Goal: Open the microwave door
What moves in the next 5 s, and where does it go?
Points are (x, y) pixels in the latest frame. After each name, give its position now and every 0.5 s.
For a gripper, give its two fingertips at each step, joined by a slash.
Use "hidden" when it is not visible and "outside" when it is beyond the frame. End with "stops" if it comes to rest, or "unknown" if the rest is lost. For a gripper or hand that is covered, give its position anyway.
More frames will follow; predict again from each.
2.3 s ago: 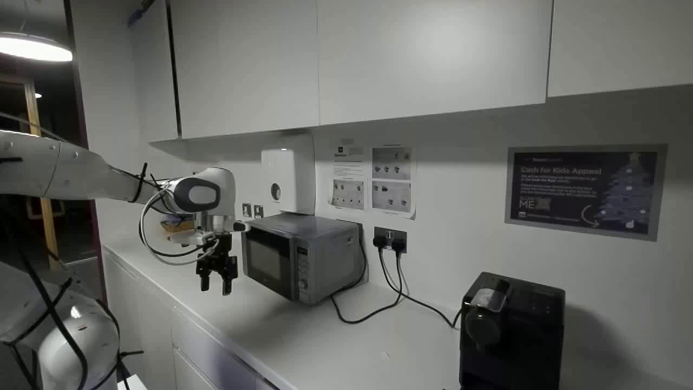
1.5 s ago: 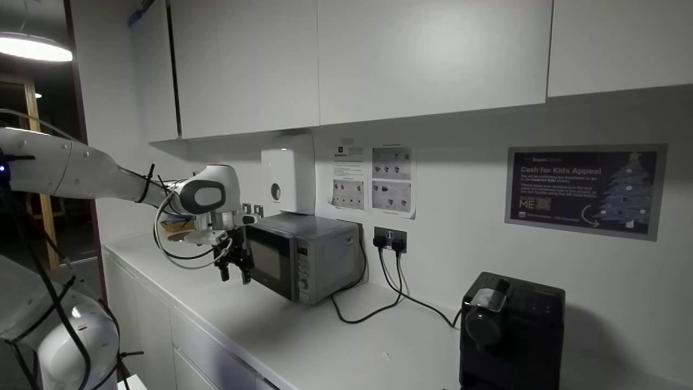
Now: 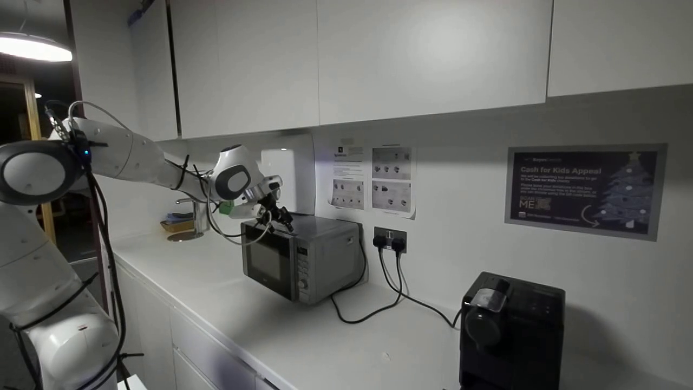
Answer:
gripper: (291, 232)/(273, 232) (292, 227)/(277, 228) (287, 224)/(282, 224) (284, 225)/(284, 225) (284, 226)/(284, 226) (285, 229)/(285, 229) (285, 233)/(285, 233) stops

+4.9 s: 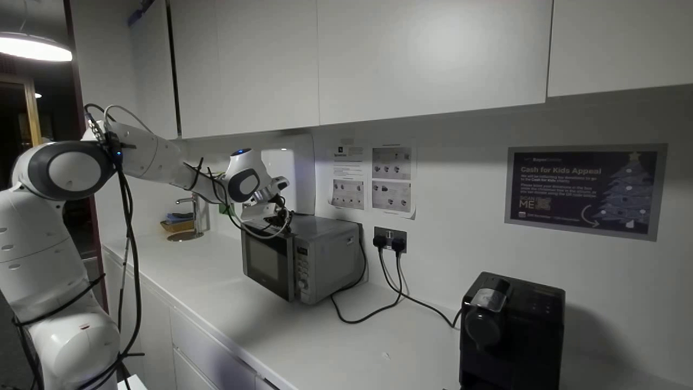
microwave door: (265, 261) (261, 263) (260, 263) (257, 265) stops
gripper: (289, 233)/(289, 233) (281, 237)/(281, 237) (276, 234)/(276, 234) (272, 237)/(271, 237) (266, 239)/(266, 238) (262, 238)/(262, 238) (256, 234)/(256, 234) (252, 233)/(251, 233) (256, 230)/(256, 230) (266, 234)/(266, 234) (268, 241)/(268, 241)

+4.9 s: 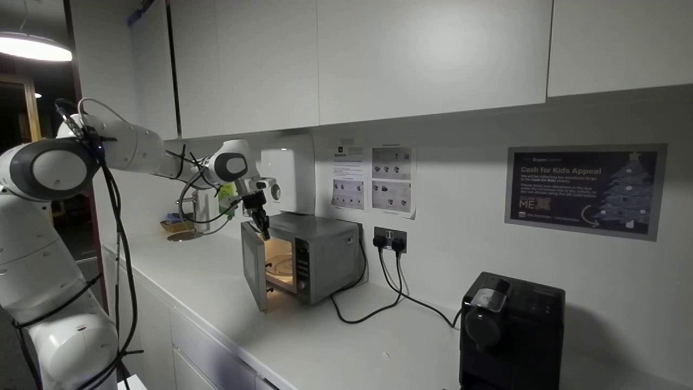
microwave door: (253, 266) (253, 267) (250, 268) (246, 268) (239, 269) (234, 269) (229, 270) (224, 270) (219, 270) (215, 269) (212, 269)
gripper: (268, 240)/(268, 240) (266, 245)/(266, 245) (263, 247)/(262, 247) (254, 245)/(254, 245) (244, 243)/(244, 243) (239, 246)/(238, 246) (233, 246)/(233, 246) (227, 246)/(227, 246) (222, 246)/(222, 246) (218, 247)/(218, 247) (216, 247)/(216, 247)

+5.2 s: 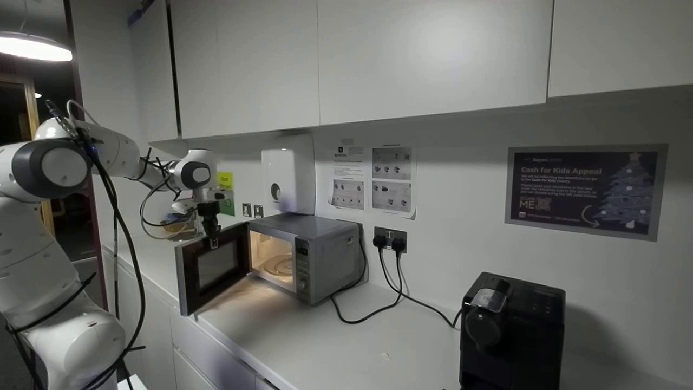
microwave door: (211, 269) (209, 268) (207, 268) (205, 267) (203, 266) (202, 265) stops

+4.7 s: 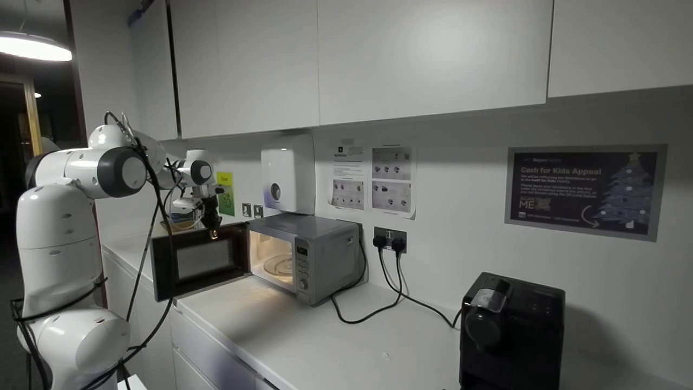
gripper: (214, 238)/(214, 238) (216, 238)/(216, 238) (216, 237)/(216, 237) (216, 237)/(216, 237) (217, 237)/(216, 237) (218, 231)/(218, 231) (222, 226)/(222, 226) (229, 221)/(229, 221) (236, 220)/(236, 220) (242, 216)/(241, 216) (242, 215)/(242, 215)

